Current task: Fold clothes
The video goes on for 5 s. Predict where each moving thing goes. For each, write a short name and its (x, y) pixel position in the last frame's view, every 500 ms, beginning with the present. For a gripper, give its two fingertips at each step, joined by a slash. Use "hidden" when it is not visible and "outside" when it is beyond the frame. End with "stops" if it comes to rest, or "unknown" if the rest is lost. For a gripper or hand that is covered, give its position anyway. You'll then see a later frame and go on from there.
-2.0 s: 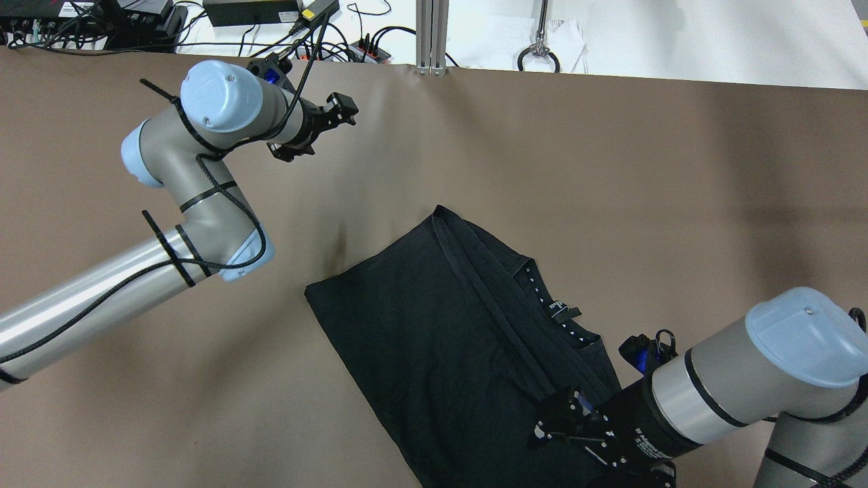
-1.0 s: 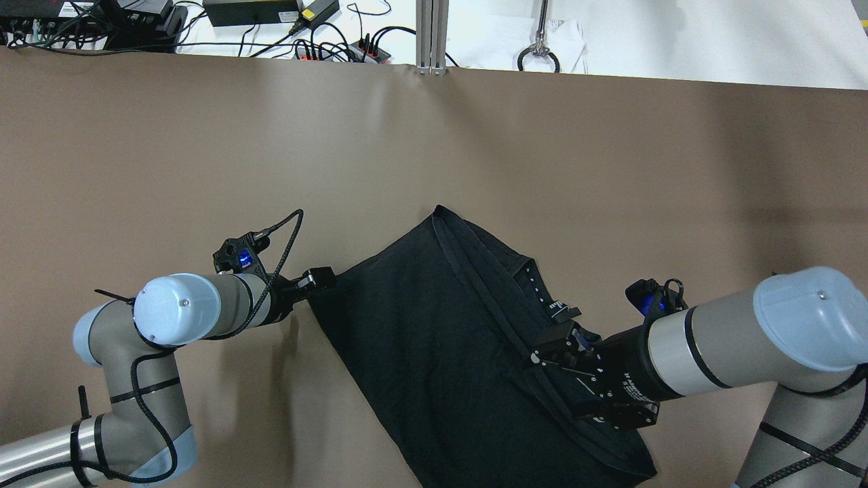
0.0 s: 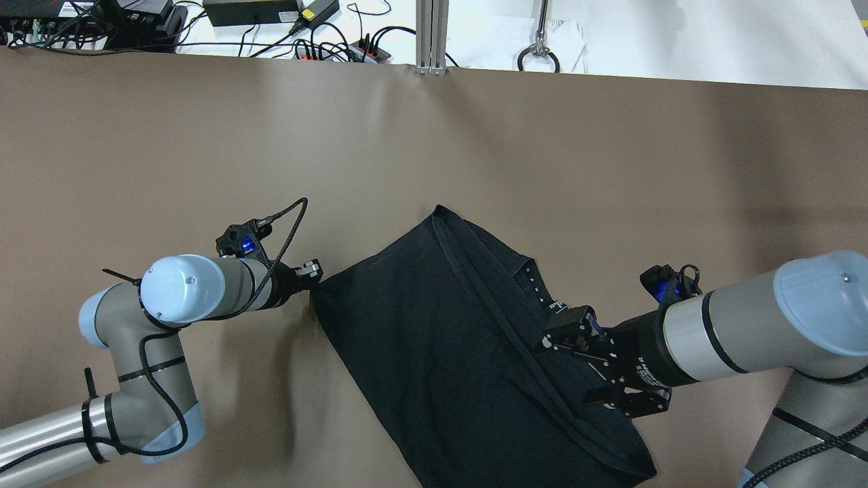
black T-shirt: (472, 370) (457, 354) (444, 320) (430, 281) stops
robot's left gripper: (312, 284)/(319, 280) (301, 254)/(302, 253) (338, 166)/(339, 166) (374, 109)/(375, 108) (373, 99)/(384, 95) (328, 119)/(366, 104) (319, 125)/(359, 109) (316, 127)/(356, 111) (315, 130)/(355, 114) stops
robot's right gripper: (537, 353)/(582, 398) (538, 350)/(582, 395) (545, 335)/(588, 380) (551, 322)/(593, 367) (539, 307)/(581, 344) (474, 323)/(526, 326) (449, 382)/(494, 369) (459, 393)/(476, 386) (467, 392)/(467, 392) (469, 393)/(470, 392) (463, 397)/(477, 391)

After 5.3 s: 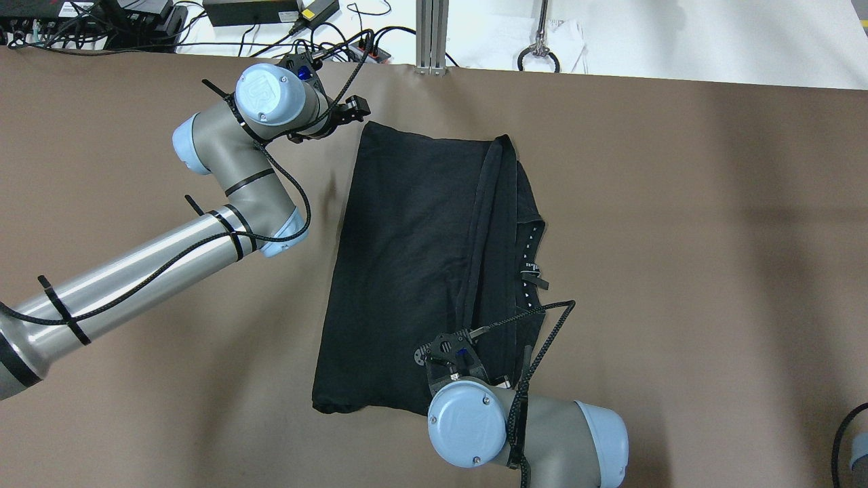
black T-shirt: (427, 278) (427, 278) (427, 278) (433, 282) (447, 295) (457, 311) (462, 319) stops
robot's left gripper: (321, 134)/(360, 118) (324, 138)/(363, 122) (328, 140)/(366, 122) (332, 140)/(371, 123) (336, 138)/(375, 120) stops
robot's right gripper: (464, 397)/(476, 393) (464, 399)/(477, 394) (471, 397)/(471, 396) (503, 393)/(503, 392) (552, 426)/(552, 426) (562, 449)/(573, 448) (528, 385)/(574, 377) (516, 365)/(565, 355) (523, 362)/(570, 349) (548, 349)/(593, 332) (552, 332)/(597, 315)

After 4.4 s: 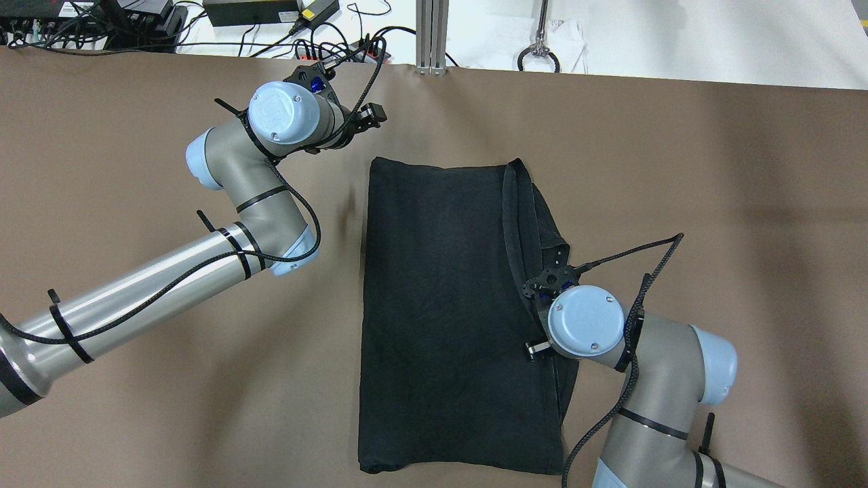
robot's right gripper: (542, 351)/(587, 335) (556, 336)/(601, 319) (515, 309)/(560, 294) (529, 274)/(572, 259) (551, 253)/(593, 237) (526, 252)/(573, 254) (517, 301)/(560, 328) (512, 366)/(546, 400) (531, 407)/(563, 440) (534, 418)/(563, 449) (536, 422)/(561, 449)

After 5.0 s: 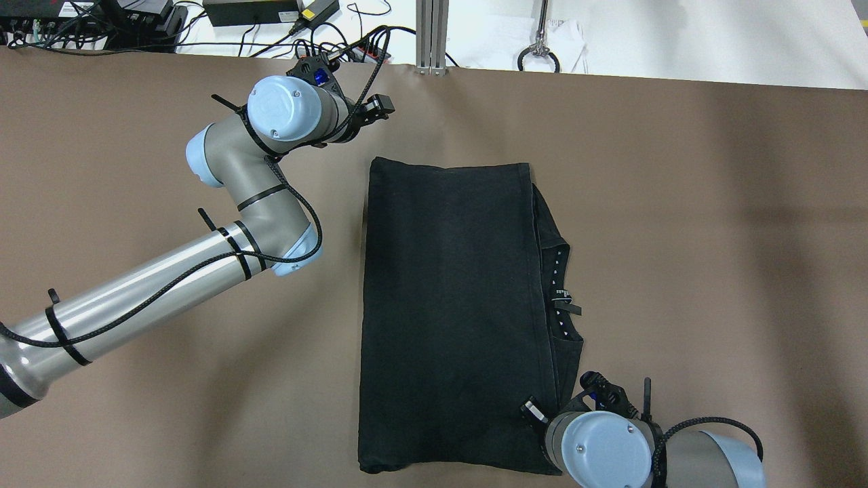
robot's left gripper: (346, 134)/(385, 114) (345, 134)/(384, 113) (345, 133)/(384, 113) (345, 153)/(383, 130) (344, 190)/(381, 166) (345, 199)/(383, 175) (356, 217)/(393, 192) (354, 254)/(391, 229) (341, 315)/(381, 288) (341, 408)/(382, 383) (354, 456)/(383, 437)
robot's right gripper: (536, 422)/(561, 449) (538, 427)/(554, 444) (540, 432)/(542, 434) (538, 432)/(539, 434) (538, 434)/(540, 436) (539, 434)/(541, 436) (542, 434)/(543, 436) (547, 435)/(549, 437) stops

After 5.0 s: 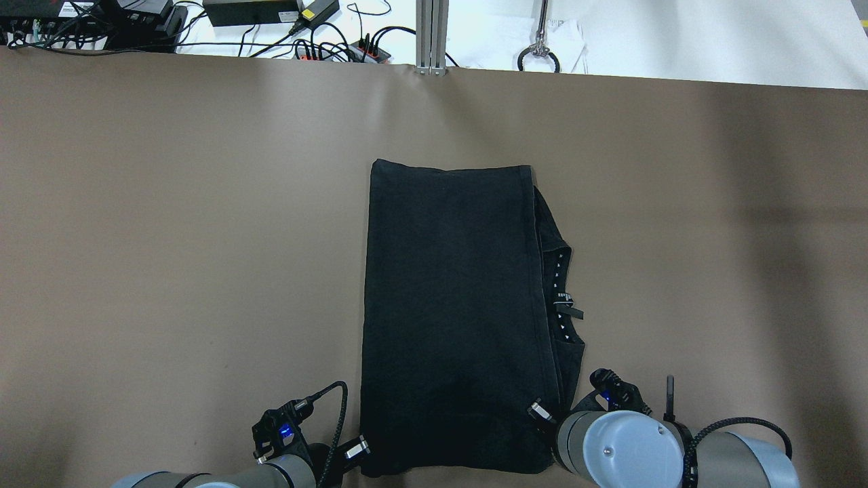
black T-shirt: (462, 320) (462, 320) (462, 320) (456, 315) (452, 306) (462, 278) (467, 264) (464, 251) (464, 237) stops
robot's left gripper: (354, 457)/(383, 438) (363, 455)/(378, 445) (370, 447)/(371, 447) (323, 427)/(323, 426) (312, 372)/(312, 372) (349, 293)/(349, 293) (356, 234)/(357, 234) (375, 180)/(375, 179) (351, 140)/(373, 126) (330, 125)/(369, 102) (236, 84)/(283, 80)
robot's right gripper: (549, 434)/(551, 436) (550, 434)/(552, 436) (546, 434)/(548, 436) (533, 436)/(535, 438) (548, 401)/(550, 403) (564, 343)/(566, 346) (562, 267)/(564, 269) (544, 216)/(546, 218) (547, 158)/(566, 169) (545, 150)/(586, 166) (633, 137)/(680, 136)

